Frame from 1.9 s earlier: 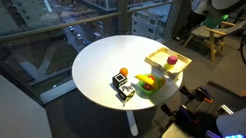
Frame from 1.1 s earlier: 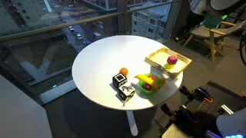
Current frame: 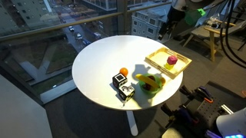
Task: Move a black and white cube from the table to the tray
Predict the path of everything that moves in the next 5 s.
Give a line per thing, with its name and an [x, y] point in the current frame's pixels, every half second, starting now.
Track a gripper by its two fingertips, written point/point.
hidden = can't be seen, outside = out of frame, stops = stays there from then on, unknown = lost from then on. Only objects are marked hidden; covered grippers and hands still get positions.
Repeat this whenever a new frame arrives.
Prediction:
gripper: [168, 35]/[160, 40] [160, 37]/[152, 42] [154, 39]/[147, 44] [147, 42]/[141, 49] [140, 44]/[133, 50] [133, 46]/[125, 52] [128, 49]/[119, 55] [127, 53]/[118, 59] [127, 54]/[118, 60] stops

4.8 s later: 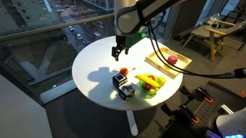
gripper: [127, 54]/[118, 60] [126, 57]/[117, 63] [127, 62]/[118, 68] [126, 68]/[117, 74] [125, 71]/[117, 78] [127, 70]/[119, 77] [128, 71]/[119, 78] [128, 72]/[119, 79] [127, 73]/[118, 79] [126, 73]/[117, 79] [125, 73]/[116, 79]

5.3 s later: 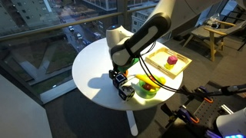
black cube with white square outline: [120, 80] [120, 80] [119, 79] [119, 78] [119, 75] [120, 68] [127, 60] [137, 55] [143, 54] [145, 54] [146, 54]
gripper: [125, 73]/[116, 80] [125, 74]/[116, 81] [124, 76]/[117, 81] [121, 76]/[118, 78] [119, 70]/[118, 71] [121, 62]/[120, 63] [128, 55]/[126, 56] [138, 51]/[136, 51] [145, 50]/[143, 50] [148, 50]/[146, 51] [149, 50]/[147, 51]

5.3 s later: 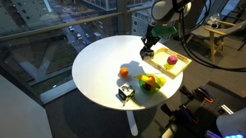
black cube with white square outline: [147, 54] [147, 54] [151, 47] [157, 44] [163, 42] [167, 43] [172, 45] [176, 47] [176, 49] [175, 51] [179, 52]
gripper: [149, 50]/[147, 51] [149, 50]/[147, 50] [154, 44]/[152, 44] [159, 40]/[157, 40] [165, 39]/[164, 38] [170, 40]/[169, 40] [175, 41]/[173, 41] [178, 42]/[177, 42] [178, 45]/[177, 45] [178, 48]/[176, 47] [182, 49]/[180, 49]

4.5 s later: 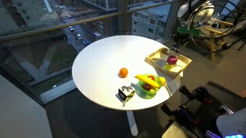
black cube with white square outline: [175, 51] [179, 52] [182, 55] [182, 59] stops
gripper: [177, 48]/[176, 47] [181, 49]/[180, 49] [186, 52]/[184, 51] [190, 52]/[181, 50] [189, 50]/[177, 47] [182, 46]/[170, 44] [173, 41]/[162, 40] [170, 36]/[159, 36] [168, 33]/[157, 33] [170, 26]/[158, 27] [171, 17]/[160, 18]

